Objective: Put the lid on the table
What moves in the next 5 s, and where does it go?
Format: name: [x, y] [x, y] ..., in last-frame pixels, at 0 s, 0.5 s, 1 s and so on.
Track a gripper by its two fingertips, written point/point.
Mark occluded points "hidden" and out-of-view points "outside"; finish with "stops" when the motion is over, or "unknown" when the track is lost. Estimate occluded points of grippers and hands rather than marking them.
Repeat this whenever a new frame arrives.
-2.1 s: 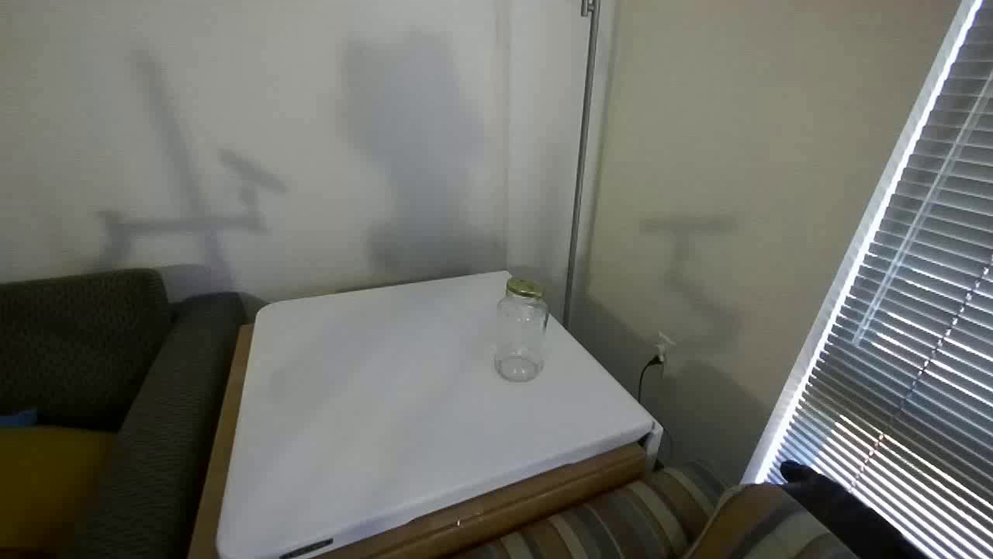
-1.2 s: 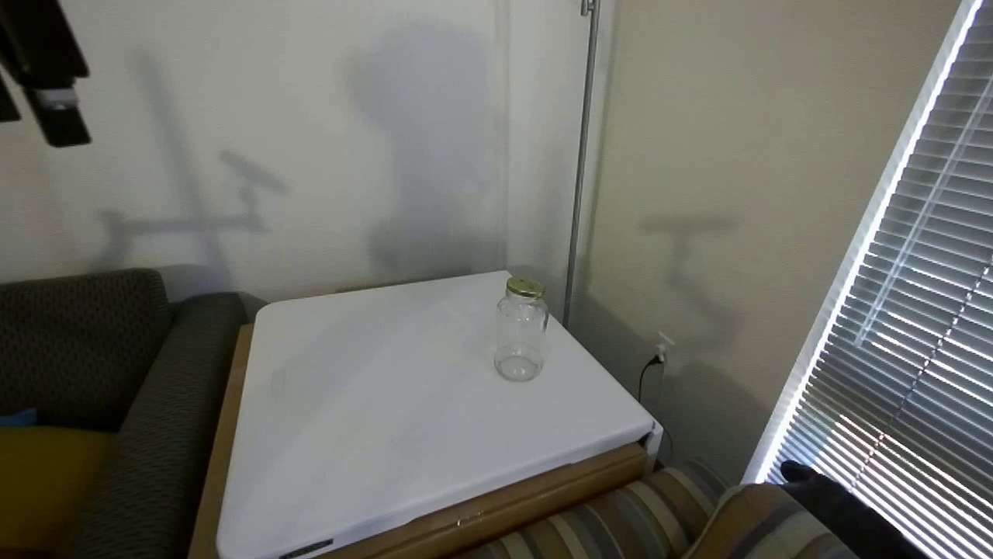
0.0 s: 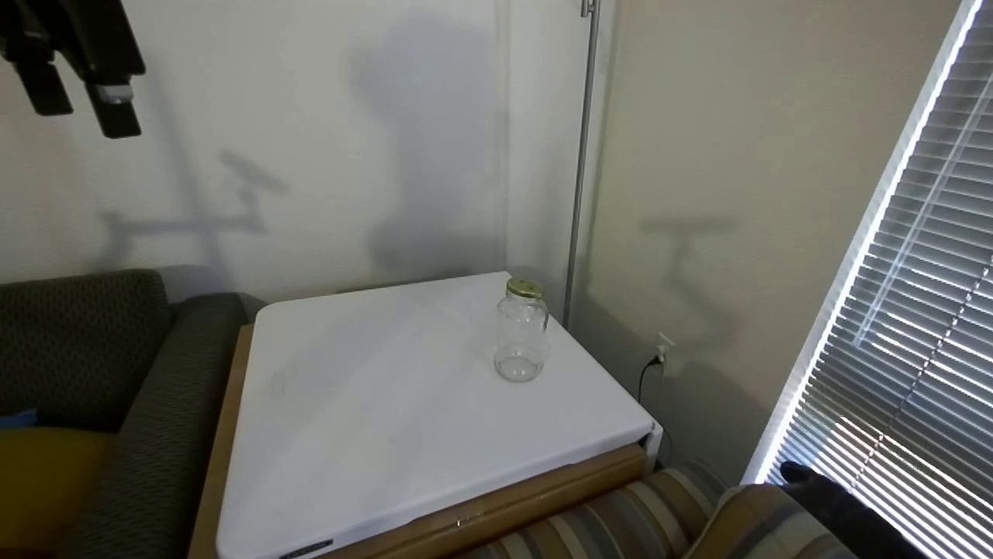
gripper: [130, 129]/[64, 111] [135, 121]/[70, 103] [183, 91]/[118, 77] [220, 90]/[157, 75] [265, 80]/[205, 66] [297, 75]/[239, 61] [297, 75]/[239, 61] [327, 72]/[272, 60] [401, 95]/[354, 87] [409, 95]/[364, 88] [462, 133]/[419, 126]

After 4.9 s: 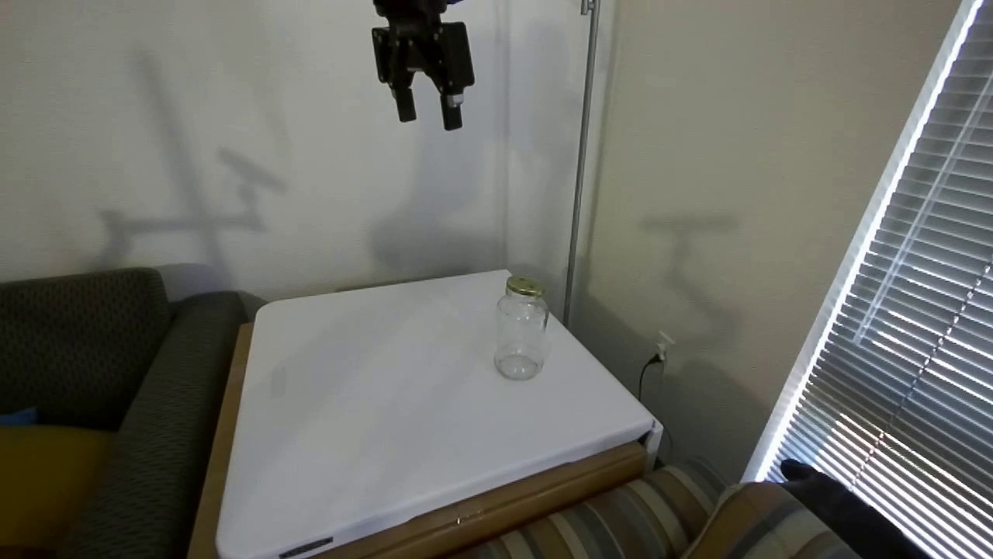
gripper: [454, 127]/[411, 120] [498, 165]/[456, 156] [499, 166]/[457, 156] [514, 191]/[474, 179] [525, 228]/[490, 211] [527, 233]/[494, 214] [529, 260]/[500, 239] [521, 279]/[495, 252] [517, 279]/[491, 253] stops

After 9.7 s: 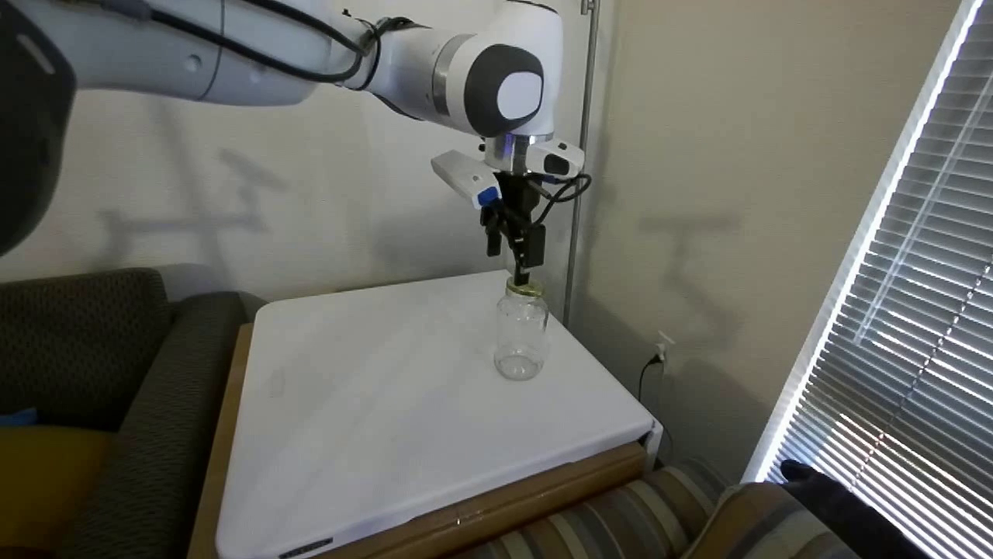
gripper: [521, 283]/[495, 257] [521, 285]/[495, 258] [521, 285]/[495, 258] [521, 285]/[495, 258] [521, 285]/[495, 258] [519, 284]/[493, 258] [521, 288]/[495, 261] [528, 297]/[501, 270] [532, 305]/[506, 276] [527, 303]/[502, 274] [524, 301]/[498, 273]

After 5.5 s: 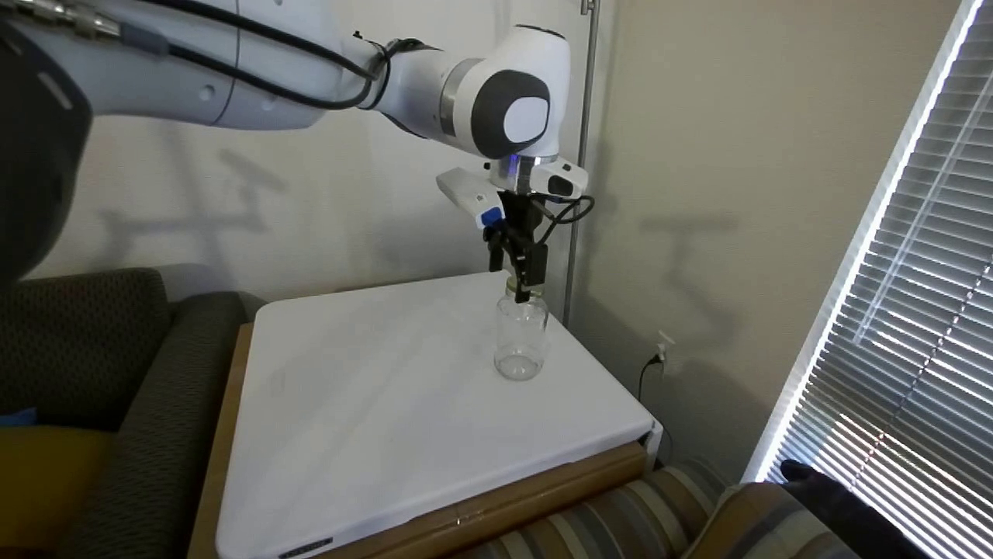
gripper: [522, 301]/[497, 273] [520, 284]/[495, 261] [527, 270]/[502, 250] [537, 267]/[511, 246] [538, 286]/[512, 263] [536, 298]/[511, 275] [535, 304]/[510, 281] [536, 303]/[511, 280] [534, 303]/[515, 286] stops

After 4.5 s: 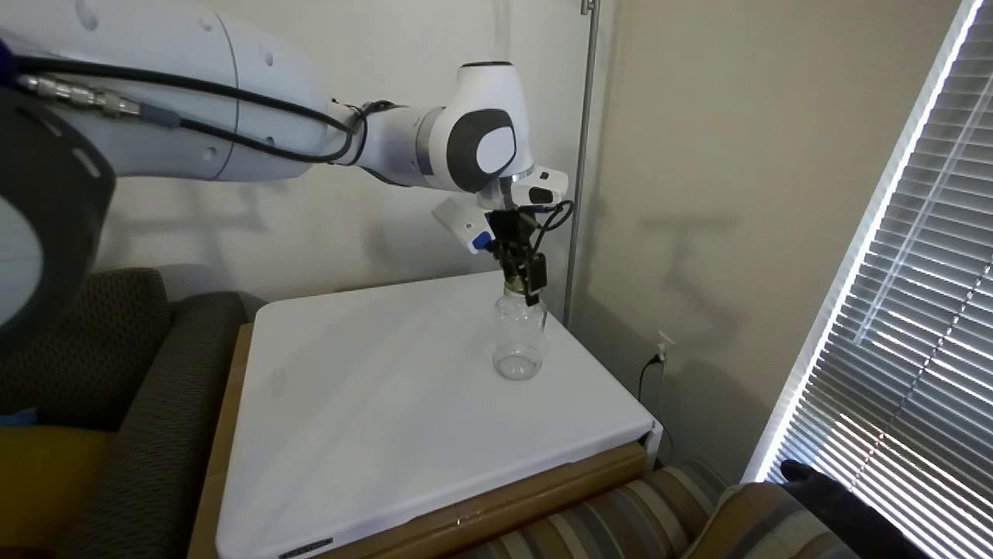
gold jar lid: [521, 287] [516, 285] [513, 282] [512, 279] [509, 277] stops
clear glass jar: [520, 334] [515, 331] [513, 331] [512, 328] [509, 326] [505, 327] stops
gripper: [532, 302]/[513, 285] [526, 300]/[507, 284] [524, 300]/[505, 284] [524, 293]/[504, 279] [522, 292]/[503, 278] [513, 296]/[495, 281] [512, 299]/[496, 283] [512, 299]/[492, 278] [513, 295]/[492, 274] stops

